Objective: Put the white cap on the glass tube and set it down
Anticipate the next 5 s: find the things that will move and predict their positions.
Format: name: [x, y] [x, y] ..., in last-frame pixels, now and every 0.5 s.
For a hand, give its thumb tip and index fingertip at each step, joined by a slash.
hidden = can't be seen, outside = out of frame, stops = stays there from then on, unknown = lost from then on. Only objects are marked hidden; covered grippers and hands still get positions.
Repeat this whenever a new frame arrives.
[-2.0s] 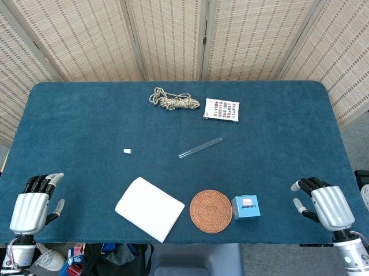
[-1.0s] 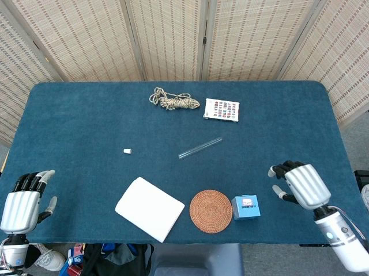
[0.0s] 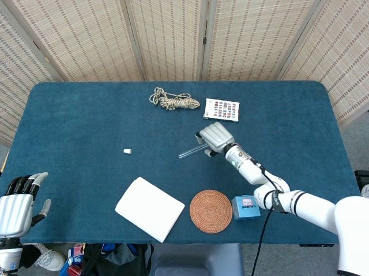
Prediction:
clear glass tube: [201, 148] [201, 148] [201, 148] [201, 148] [201, 148] [200, 146] [201, 142] [213, 135] [243, 137] [254, 141] [256, 142]
left robot hand: [49, 200]/[47, 174] [49, 201]/[47, 174] [48, 202]/[46, 175] [47, 203]/[45, 177] [46, 204]/[44, 177] [46, 203]/[44, 176] [51, 195]/[50, 169] [71, 175]/[76, 152] [103, 162]/[113, 147] [122, 161]/[133, 148] [126, 162]/[136, 150]
right robot hand: [206, 151]/[200, 143] [201, 152]/[195, 144] [201, 152]/[195, 146] [200, 152]/[194, 146] [199, 152]/[194, 147] [198, 150]/[195, 145] [199, 146]/[195, 141] [209, 140]/[206, 133] [239, 141]/[237, 134] [250, 145]/[248, 139] [251, 147]/[249, 141]

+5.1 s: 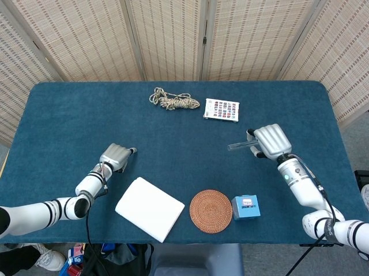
left robot hand: [126, 163]/[135, 151] [121, 161]/[129, 150] [113, 160]/[121, 152] [111, 160]/[121, 150] [121, 155]/[125, 138] [122, 154]/[123, 138] [120, 152]/[120, 141] [120, 152]/[120, 142] [119, 152]/[120, 142] [119, 152]/[121, 145] [119, 152]/[120, 147]

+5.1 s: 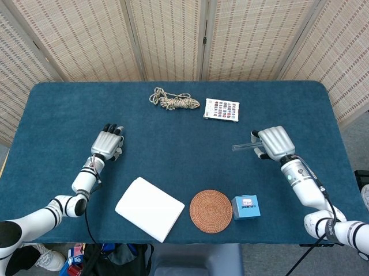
clear glass tube: [260, 144] [260, 144] [260, 144] [255, 145] [234, 149] [208, 148] [198, 147] [197, 147] stops
small white cap: [119, 151] [119, 151] [119, 149] [122, 146] [132, 144] [150, 141] [163, 142] [167, 142] [170, 143] stops
left robot hand: [119, 152]/[120, 147] [119, 152]/[120, 147] [119, 151]/[120, 146] [121, 148]/[122, 142] [131, 147]/[132, 141] [148, 145]/[149, 138] [160, 145]/[162, 138] [165, 145]/[167, 138] [168, 146]/[170, 138] [169, 147]/[171, 139] [168, 148]/[172, 134]
right robot hand: [255, 148]/[254, 142] [255, 148]/[254, 142] [255, 148]/[253, 142] [249, 149]/[247, 143] [226, 154]/[224, 147] [200, 152]/[197, 145] [189, 150]/[187, 143] [188, 149]/[186, 143] [187, 149]/[185, 142] stops

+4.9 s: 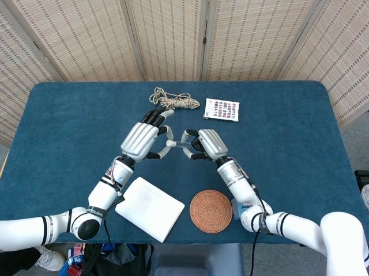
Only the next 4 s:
clear glass tube: [194, 146] [200, 146] [213, 147] [217, 155] [215, 160] stops
small white cap: [171, 144] [174, 145] [187, 151] [192, 156] [190, 162] stops
left robot hand: [169, 147]/[171, 139] [162, 150]/[170, 118] [147, 151]/[155, 121] [141, 154]/[148, 124] [138, 154]/[145, 124] [127, 150]/[132, 120] [104, 161]/[107, 132] [78, 175]/[79, 148] [58, 186]/[56, 162]
right robot hand: [184, 148]/[183, 142] [191, 148]/[190, 143] [207, 152]/[206, 146] [211, 159]/[211, 153] [210, 164]/[209, 158] [214, 160]/[211, 151] [243, 168]/[240, 160] [277, 179]/[276, 175] [304, 187]/[305, 186]

